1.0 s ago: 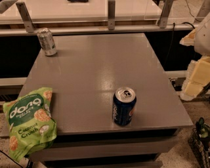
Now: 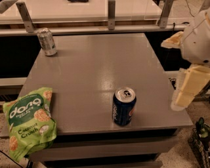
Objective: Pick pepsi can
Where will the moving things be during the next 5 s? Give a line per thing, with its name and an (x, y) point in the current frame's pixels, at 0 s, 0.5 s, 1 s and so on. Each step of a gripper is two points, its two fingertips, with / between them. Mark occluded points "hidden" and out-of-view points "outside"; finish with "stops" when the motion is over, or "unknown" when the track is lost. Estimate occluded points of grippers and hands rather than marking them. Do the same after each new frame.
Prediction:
blue Pepsi can: (124, 106) (124, 106) (124, 106) (124, 106) (124, 106) (124, 106) (124, 106) (124, 106) (124, 107) (122, 103) (124, 98)
robot gripper: (161, 45)/(176, 109) (136, 53)/(159, 121) (110, 64)/(138, 133) (103, 65)/(130, 127) (105, 61)/(129, 118) (106, 63)/(132, 120) (107, 64)/(134, 123) (108, 70)/(134, 123) (111, 83)/(127, 118) (112, 85)/(123, 111) (113, 81)/(125, 106)

